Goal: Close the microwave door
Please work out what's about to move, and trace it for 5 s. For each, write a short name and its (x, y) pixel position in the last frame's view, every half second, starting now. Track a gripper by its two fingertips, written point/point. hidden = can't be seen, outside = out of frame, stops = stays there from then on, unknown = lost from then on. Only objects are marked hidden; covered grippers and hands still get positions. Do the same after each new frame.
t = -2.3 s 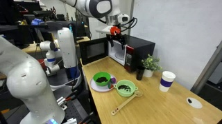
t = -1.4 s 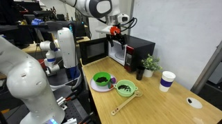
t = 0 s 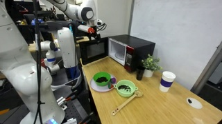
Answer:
red and black microwave door: (95, 50) (95, 50) (95, 50) (95, 50) (95, 51) (98, 52) (102, 53) (107, 54) (108, 54) (110, 54) (111, 54)
gripper: (98, 44)/(91, 42) (96, 41)/(90, 39) (94, 41)/(88, 39) (95, 42)/(90, 40) (100, 44)/(95, 42) (102, 45)/(98, 44) (104, 44)/(101, 46) (106, 41)/(104, 45) (104, 42)/(102, 45) (112, 43)/(107, 46) (117, 46)/(110, 48)

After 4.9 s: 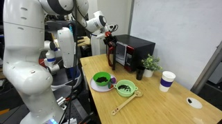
red and black microwave door: (111, 54) (111, 54) (111, 54) (111, 54) (111, 54) (113, 54) (115, 53) stops
gripper: (117, 46)/(110, 47) (116, 44)/(110, 47) (112, 43)/(107, 48) (113, 44)/(109, 50) (112, 43)/(110, 51) (116, 39)/(114, 48) (121, 39)/(119, 47) (123, 38)/(121, 46) (124, 37)/(122, 46) (137, 32)/(134, 42) (130, 31)/(125, 39)

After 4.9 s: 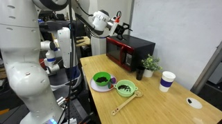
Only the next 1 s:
gripper: (132, 31)/(127, 40) (116, 35)/(109, 40) (106, 46)/(98, 46)

